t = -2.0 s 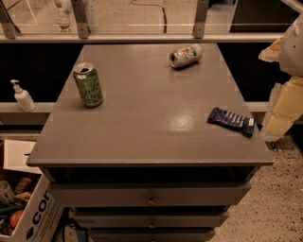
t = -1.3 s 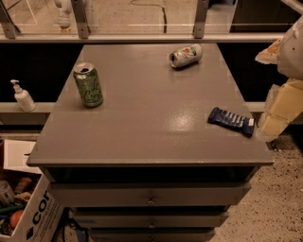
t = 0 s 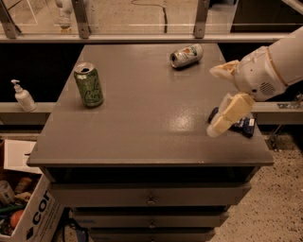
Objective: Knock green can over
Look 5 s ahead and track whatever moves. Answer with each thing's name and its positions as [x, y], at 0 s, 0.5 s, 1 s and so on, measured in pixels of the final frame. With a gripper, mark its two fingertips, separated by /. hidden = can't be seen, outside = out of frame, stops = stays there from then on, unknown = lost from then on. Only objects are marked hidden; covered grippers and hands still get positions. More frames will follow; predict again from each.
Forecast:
robot gripper: [212, 133]/[211, 71] [195, 137]/[193, 75] [181, 134]/[184, 74] [159, 129]/[168, 72] [136, 124]/[148, 70] [116, 122]/[128, 69] [100, 120]/[113, 68] [90, 115]/[104, 67] [79, 111]/[95, 69] [74, 106]/[89, 73] [78, 97]/[88, 79]

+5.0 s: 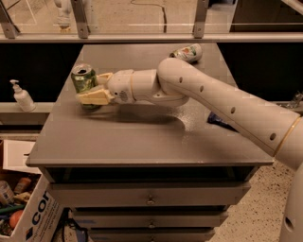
green soda can: [86, 87] [98, 78] [112, 73] [126, 84] [137, 88] [140, 90] [142, 91] [143, 95] [144, 102] [144, 106] [143, 109]
robot gripper: [78, 97]/[88, 79] [91, 89]/[100, 71] [107, 86]/[113, 67] [125, 99]/[127, 76] [139, 104]/[136, 78] [145, 105]/[140, 78] [148, 107]/[141, 79] [150, 110]/[143, 84] [153, 115]/[145, 91] [153, 119]/[145, 95] [152, 121]/[144, 97]

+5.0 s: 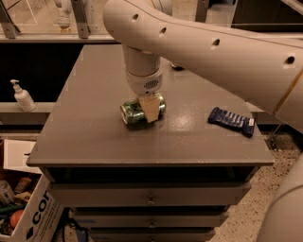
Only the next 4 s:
robot gripper: [152, 121]/[144, 97] [155, 125]/[143, 93] [158, 129]/[141, 89] [164, 130]/[137, 80] [167, 128]/[139, 78] [169, 129]/[145, 73] [168, 129]/[150, 70] [169, 129]/[152, 69] [174, 129]/[161, 66]

